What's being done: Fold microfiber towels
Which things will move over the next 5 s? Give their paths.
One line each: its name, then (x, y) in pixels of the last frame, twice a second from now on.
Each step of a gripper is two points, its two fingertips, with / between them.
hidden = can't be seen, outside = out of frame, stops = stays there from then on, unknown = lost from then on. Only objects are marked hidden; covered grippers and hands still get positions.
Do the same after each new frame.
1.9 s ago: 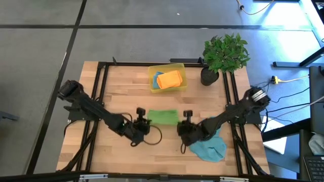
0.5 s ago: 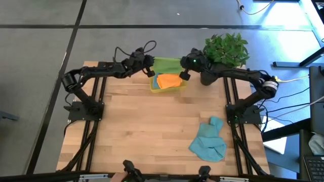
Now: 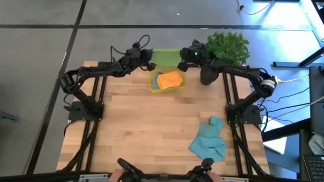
green microfiber towel: (166, 58) (167, 67) (167, 71) (167, 74) stops
teal microfiber towel: (209, 142) (209, 142) (209, 142) (209, 142) (209, 142) (209, 142) (209, 142) (209, 142) (208, 142) (202, 142) (191, 141)
robot's left gripper: (153, 51)/(153, 51) (154, 61)/(154, 61) (158, 77)/(158, 77) (154, 84)/(154, 85) (149, 78)/(148, 83) (151, 99)/(151, 105) (155, 119)/(155, 125) (156, 118)/(155, 124) (156, 119)/(155, 124) (161, 126)/(160, 131) (174, 121)/(172, 129)
robot's right gripper: (181, 51)/(181, 51) (182, 62)/(182, 62) (180, 77)/(180, 77) (181, 83)/(181, 83) (183, 81)/(184, 76) (187, 109)/(186, 105) (202, 134)/(202, 130) (201, 142)/(202, 137) (203, 144)/(203, 143) (192, 140)/(192, 140) (189, 140)/(189, 140)

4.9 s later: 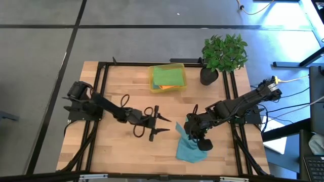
teal microfiber towel: (191, 141) (191, 141) (191, 141) (191, 141) (189, 139) (182, 138) (170, 137) (165, 138) stops
robot's left gripper: (171, 122)/(169, 130) (178, 120)/(176, 128) (178, 121)/(176, 129) (178, 122)/(176, 128) (174, 132)/(174, 132) (162, 116)/(162, 116) (145, 128)/(145, 128) (136, 144)/(136, 144) (135, 147)/(135, 147) stops
robot's right gripper: (190, 140)/(190, 140) (189, 140)/(189, 140) (188, 140)/(188, 140) (187, 140)/(187, 140) (187, 139)/(187, 139) (185, 140)/(184, 138) (181, 152)/(179, 146) (179, 150)/(177, 144) (174, 140)/(171, 136) (170, 142)/(167, 137) (178, 151)/(175, 148)

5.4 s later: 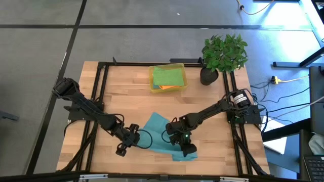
robot's left gripper: (136, 146)/(136, 146) (136, 139)/(136, 139) stops
robot's right gripper: (185, 157)/(184, 155) (191, 160)/(190, 157) (194, 163)/(193, 160) (192, 167)/(191, 164) (187, 162)/(187, 159) (188, 162)/(188, 159) (187, 161)/(187, 156) (185, 162)/(184, 156) (183, 160)/(183, 157) (181, 158)/(181, 155) (179, 161)/(179, 161)

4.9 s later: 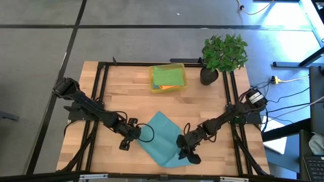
teal microfiber towel: (166, 141) (164, 139) (162, 128) (161, 116) (160, 111) (160, 128) (160, 135) (160, 138) stops
robot's left gripper: (136, 139)/(136, 139) (139, 138)/(139, 138) (142, 112)/(142, 112) (130, 82)/(130, 82) (132, 103)/(132, 103) (128, 133)/(128, 133) (130, 135)/(130, 135) (133, 134)/(133, 134) (137, 130)/(137, 130) stops
robot's right gripper: (179, 160)/(179, 159) (180, 153)/(180, 152) (186, 119)/(186, 119) (196, 94)/(196, 94) (188, 114)/(188, 114) (190, 138)/(190, 138) (190, 143)/(190, 142) (183, 148)/(182, 143) (178, 164)/(176, 159) (177, 161)/(175, 156) (182, 164)/(180, 159)

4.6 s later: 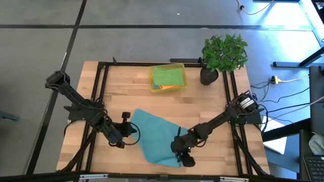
robot's right gripper: (178, 162)/(176, 157) (181, 165)/(180, 160) (179, 167)/(178, 162) (178, 166)/(178, 161) (178, 169)/(178, 165) (177, 170)/(177, 168) (174, 169)/(172, 165) (176, 170)/(174, 164) (176, 172)/(173, 167) (174, 171)/(173, 169) (178, 155)/(178, 155)

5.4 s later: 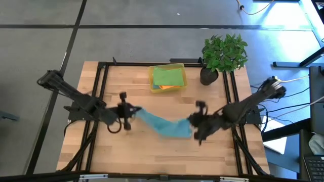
teal microfiber towel: (165, 126) (164, 98) (163, 97) (161, 111) (160, 122) (160, 124) (160, 124) (160, 123) stops
robot's left gripper: (142, 109)/(142, 109) (135, 77)/(135, 77) (133, 85)/(133, 85) (132, 113)/(132, 113) (129, 133)/(129, 133) (127, 147)/(127, 147) (130, 128)/(130, 128) (132, 115)/(132, 115) (132, 110)/(132, 110) (132, 106)/(133, 108) (135, 107)/(135, 110)
robot's right gripper: (187, 120)/(187, 120) (197, 88)/(197, 88) (196, 97)/(196, 97) (190, 123)/(190, 123) (189, 144)/(189, 144) (190, 157)/(190, 157) (191, 133)/(191, 132) (189, 120)/(189, 120) (189, 117)/(189, 117) stops

